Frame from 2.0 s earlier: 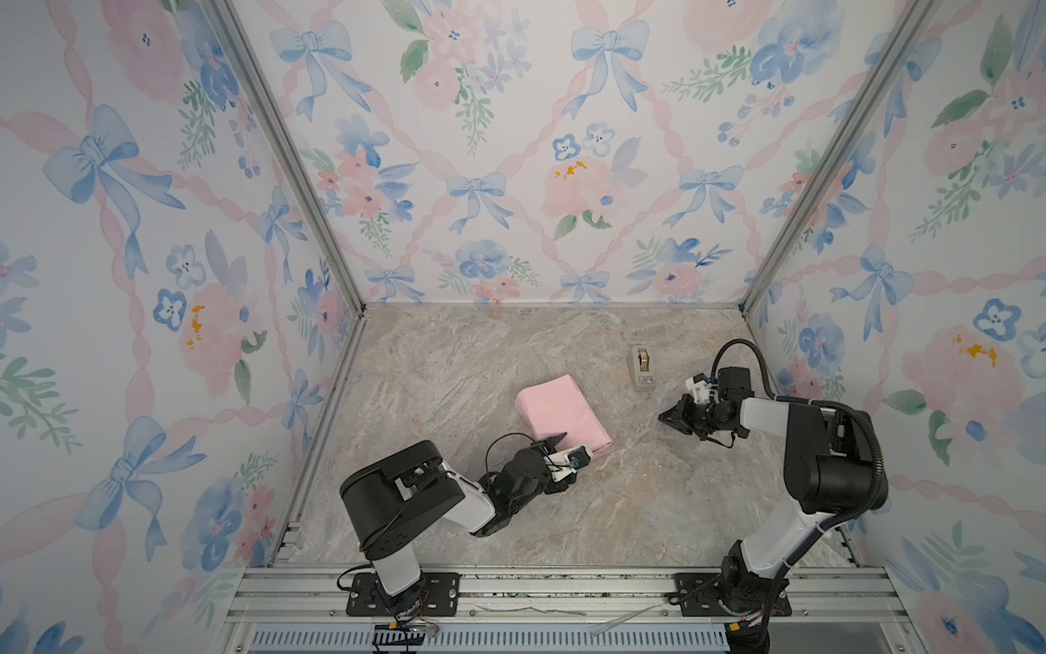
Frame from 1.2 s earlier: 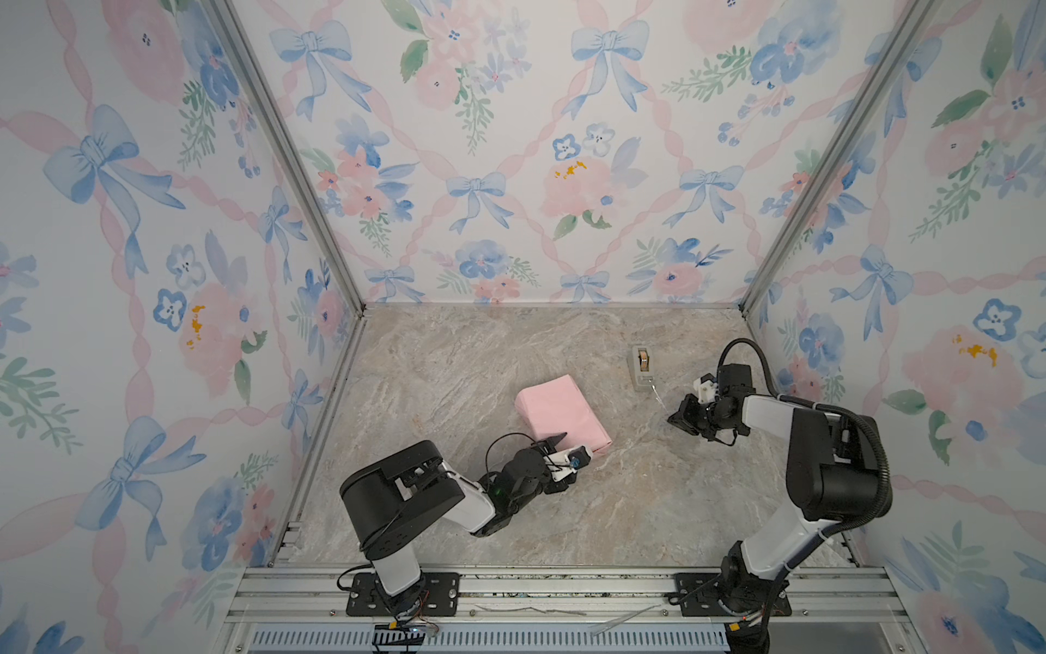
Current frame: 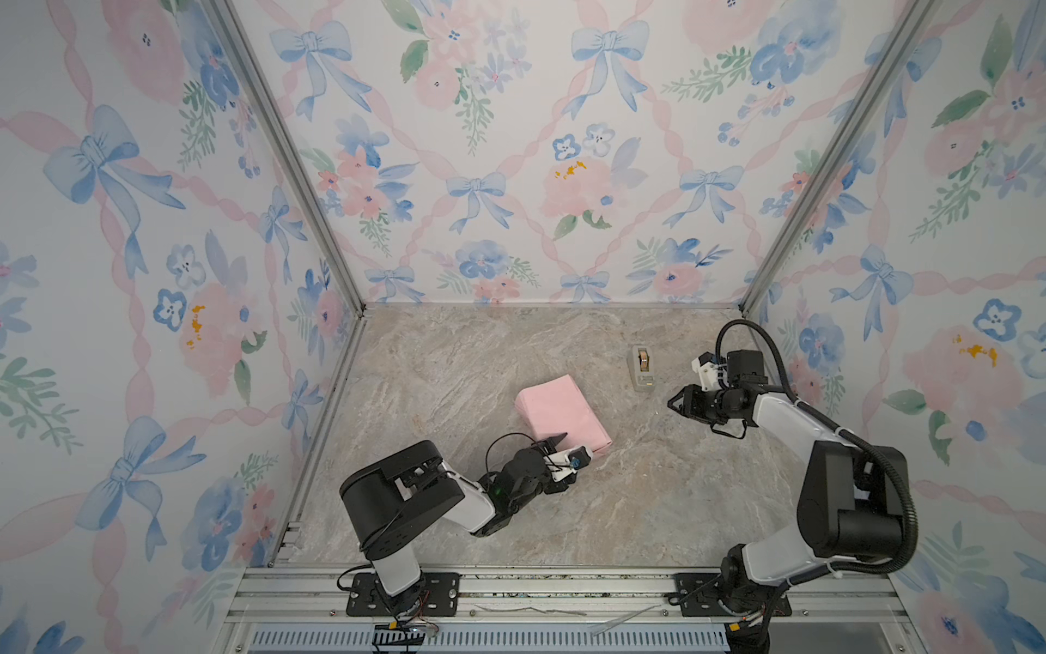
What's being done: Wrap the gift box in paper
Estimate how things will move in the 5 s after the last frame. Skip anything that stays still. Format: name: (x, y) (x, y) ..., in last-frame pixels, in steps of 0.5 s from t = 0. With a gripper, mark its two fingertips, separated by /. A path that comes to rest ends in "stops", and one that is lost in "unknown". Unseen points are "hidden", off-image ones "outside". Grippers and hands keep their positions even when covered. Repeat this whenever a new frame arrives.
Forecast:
clear tape strip: (657, 394) (652, 391) (646, 390) (642, 391) (644, 392) (645, 392) (647, 392) (652, 393) (653, 385) (626, 418) (600, 449)
robot's right gripper: (668, 404)/(679, 408) (651, 396)/(663, 396) (648, 394)/(659, 392) (643, 396)/(654, 394) (645, 398)/(650, 397) (648, 397)/(649, 396) (650, 398)/(651, 398) (656, 397)/(656, 397) (663, 379)/(664, 379) (629, 421)/(629, 421) (594, 458)/(594, 458)

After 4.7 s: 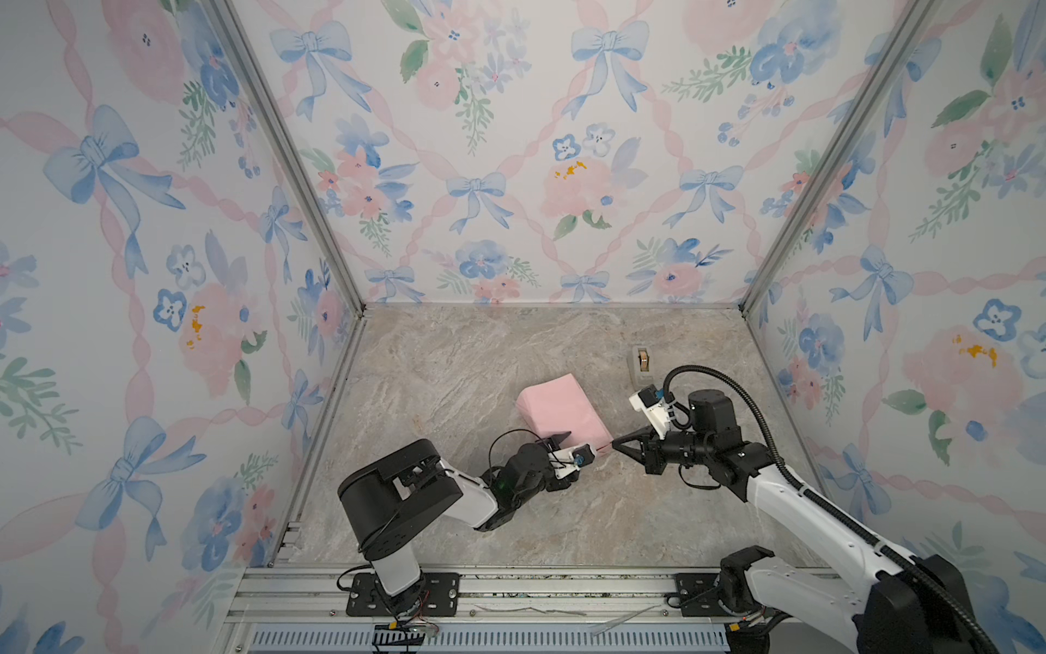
clear tape strip: (608, 443) (594, 452) (589, 455) (590, 455) (590, 454) (589, 449) (588, 444) (587, 439) (588, 451) stops
robot's right gripper: (613, 444)/(613, 444) (586, 457)/(586, 456) (580, 451)/(581, 451) (579, 449)/(579, 449) (579, 446)/(579, 446) (579, 444)/(584, 439) (581, 443)/(587, 438) (586, 441)/(587, 440) (581, 451)/(582, 450) stops

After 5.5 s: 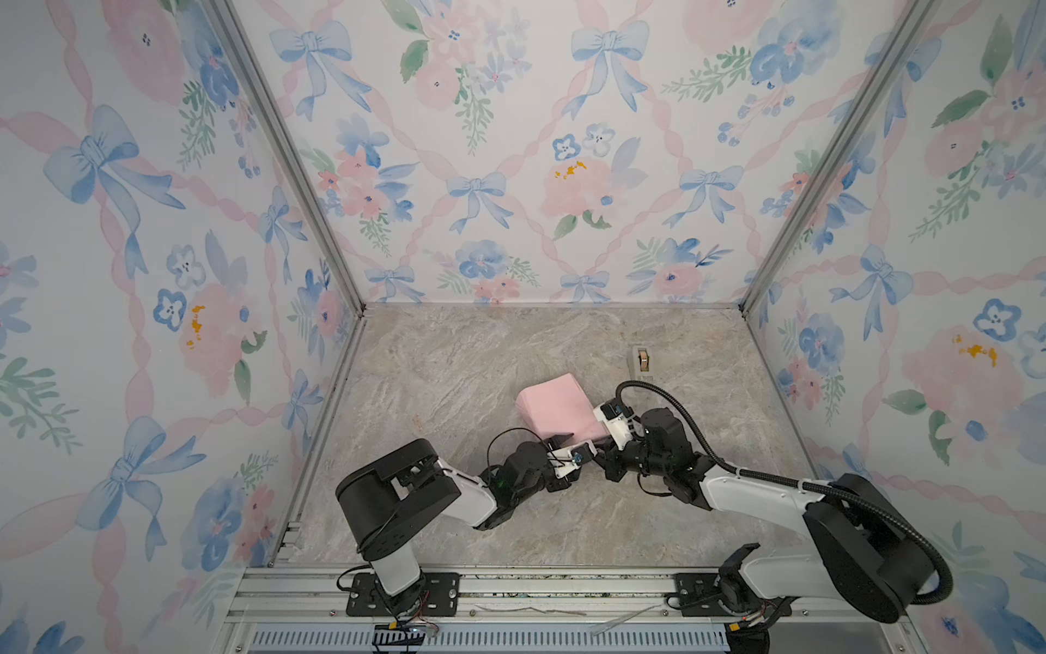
robot's right gripper: (581, 450)/(582, 449) (581, 446)/(582, 445) (581, 446)/(585, 442) (582, 443)/(587, 438) (589, 450)/(591, 448) (582, 447)/(584, 445) (576, 440)/(579, 437) (575, 439)/(581, 432) (573, 440)/(585, 428) (580, 437)/(595, 422) (592, 444)/(597, 439)

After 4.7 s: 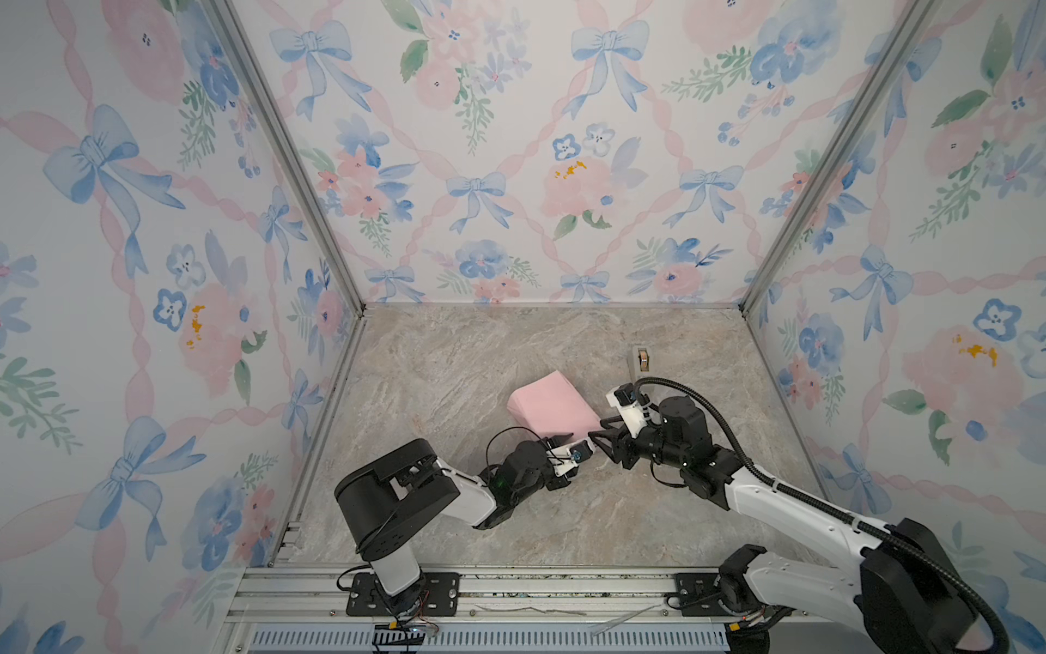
clear tape strip: (588, 435) (589, 443) (590, 451) (590, 450) (592, 448) (592, 455) (591, 462) (592, 453) (593, 446) stops
robot's right gripper: (589, 435)/(600, 424) (593, 455)/(596, 453) (585, 449)/(587, 447) (581, 445)/(585, 442) (582, 442)/(586, 438) (598, 460)/(600, 459) (585, 456)/(587, 454) (583, 450)/(585, 448) (587, 442)/(590, 441) stops

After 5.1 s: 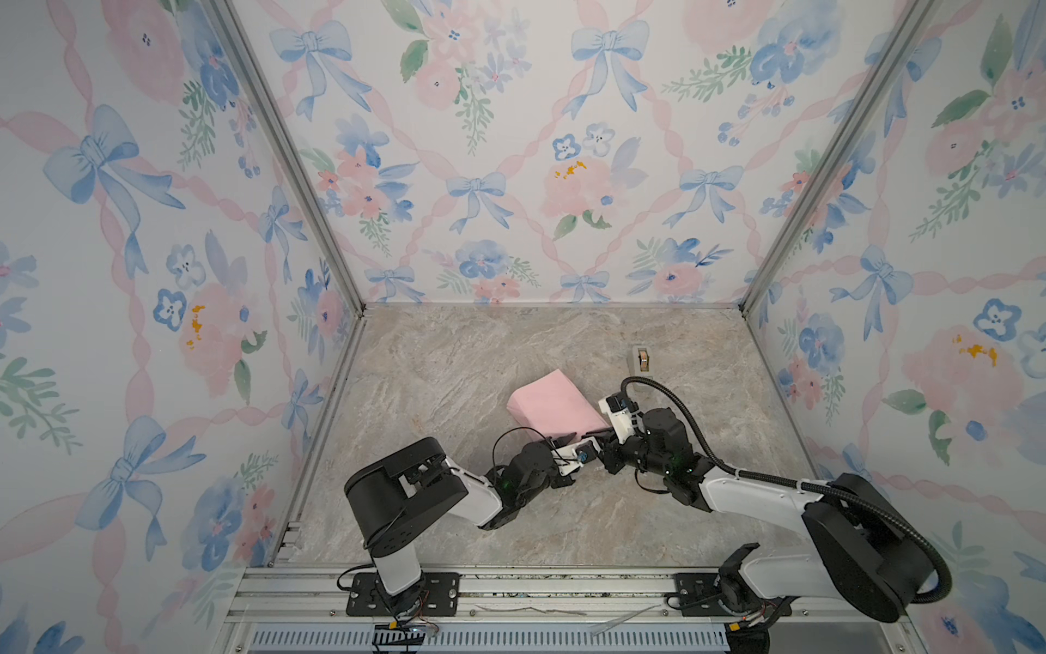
clear tape strip: (590, 440) (583, 436) (581, 434) (583, 432) (593, 440) (604, 472) (599, 473) (594, 463) (590, 459) (587, 455) (596, 444)
robot's left gripper: (575, 435)/(582, 449) (575, 435)/(582, 449) (575, 435)/(582, 448) (575, 435)/(582, 448) (575, 435)/(582, 448) (576, 436)/(583, 449) (576, 435)/(583, 449) (575, 433)/(585, 454) (571, 453)/(583, 468) (569, 475)/(586, 486) (571, 469)/(588, 480)
robot's right gripper: (582, 439)/(586, 436) (579, 436)/(583, 433) (578, 433)/(583, 430) (578, 431)/(588, 424) (595, 428)/(600, 426) (596, 460)/(599, 459) (582, 450)/(585, 449) stops

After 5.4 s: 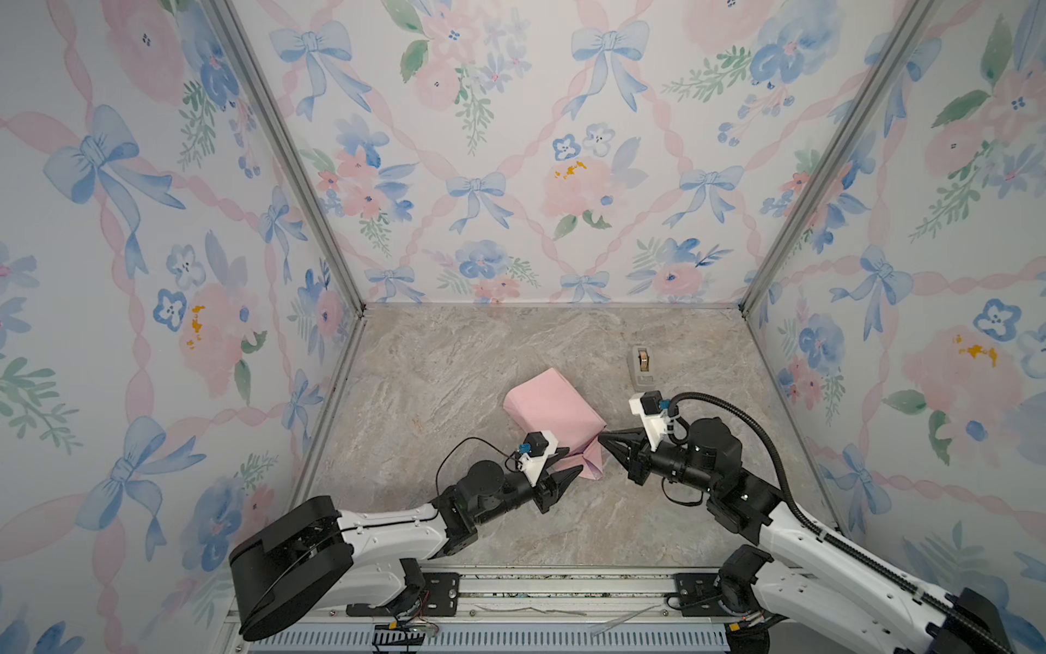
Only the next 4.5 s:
clear tape strip: (603, 435) (608, 448) (605, 457) (605, 464) (606, 474) (603, 471) stops
robot's left gripper: (570, 452)/(583, 469) (597, 463)/(603, 487) (604, 470)/(608, 486) (609, 477)/(609, 478) (605, 477)/(605, 478) stops
robot's right gripper: (599, 437)/(601, 435) (601, 458)/(601, 455) (598, 461)/(598, 458) (599, 462)/(601, 453) (616, 449)/(624, 432) (615, 446)/(621, 442) (592, 457)/(594, 461) (589, 448)/(589, 450) (597, 448)/(600, 454) (593, 462)/(594, 467)

